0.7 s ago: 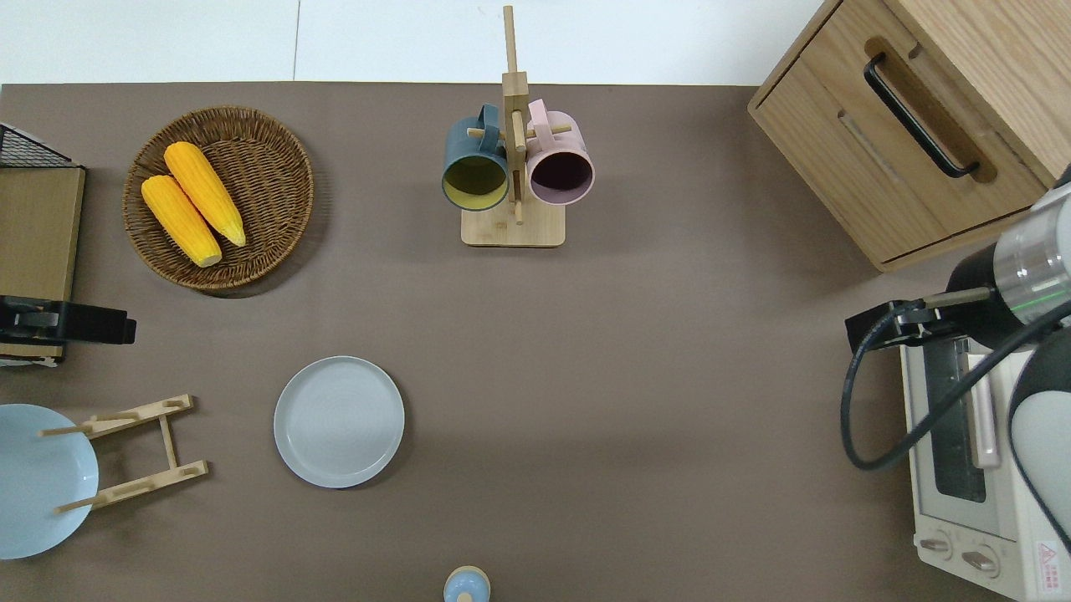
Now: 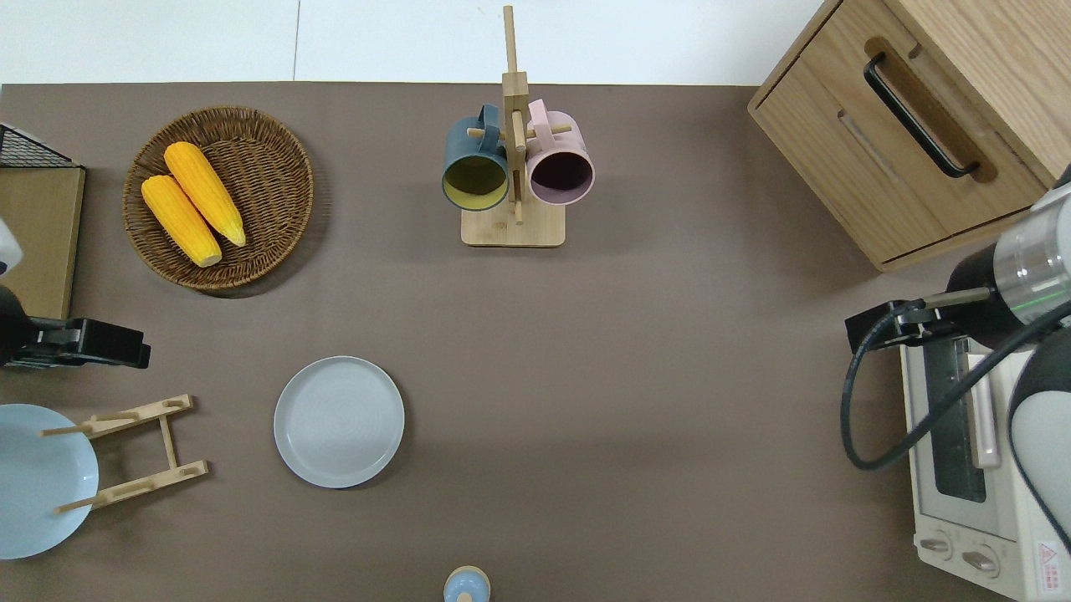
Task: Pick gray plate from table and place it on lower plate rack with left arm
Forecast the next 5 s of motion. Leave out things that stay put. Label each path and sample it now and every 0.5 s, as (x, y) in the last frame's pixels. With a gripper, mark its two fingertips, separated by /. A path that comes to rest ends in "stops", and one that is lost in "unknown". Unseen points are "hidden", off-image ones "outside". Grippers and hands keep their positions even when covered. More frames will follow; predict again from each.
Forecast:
gray plate: (340, 421) (340, 421) (340, 421) (340, 421) (340, 421) (340, 420) (340, 419) (331, 412) (312, 401) (293, 389) (257, 392)
robot's left gripper: (142, 358)/(50, 359) (182, 376)/(97, 381) (228, 383)/(154, 387) (268, 396)/(203, 400) (298, 407)/(238, 411) (309, 413)/(253, 416) (287, 411)/(277, 412) (283, 410)/(279, 410) (265, 398)/(263, 398) (230, 388)/(227, 388) (188, 383)/(185, 383)

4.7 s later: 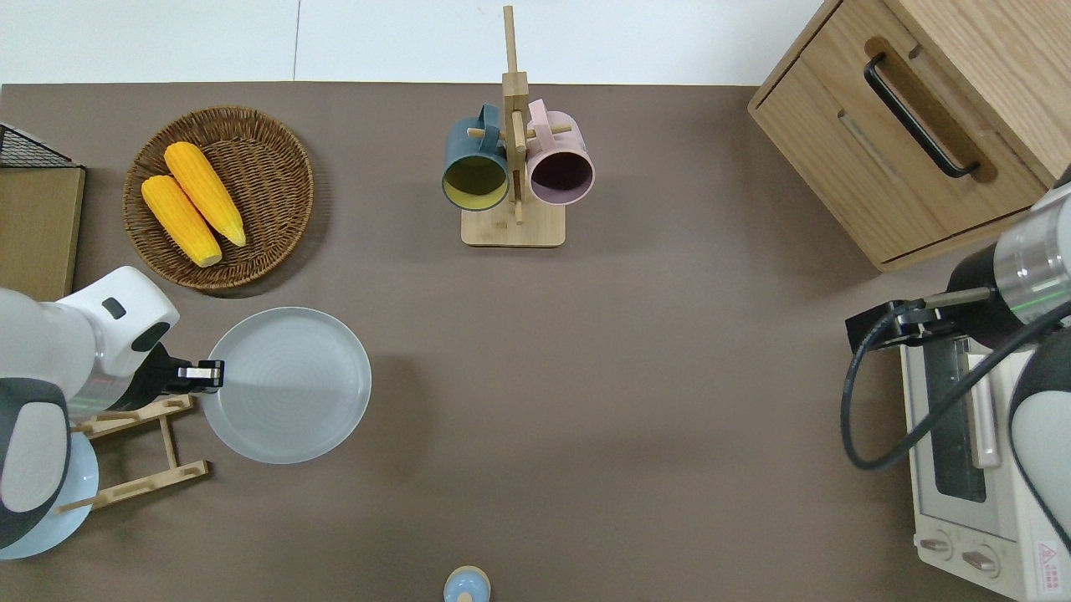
gray plate: (286, 385) (242, 395) (198, 406) (152, 418) (80, 435) hidden hidden (127, 436) (120, 448) stops
robot's left gripper: (212, 384)/(210, 384) (179, 385)/(176, 385) (151, 394)/(148, 394) (60, 410)/(57, 410) outside outside (16, 450)/(12, 450) (58, 440)/(55, 440) (88, 436)/(39, 438) (98, 432)/(32, 432) (126, 411)/(39, 413)

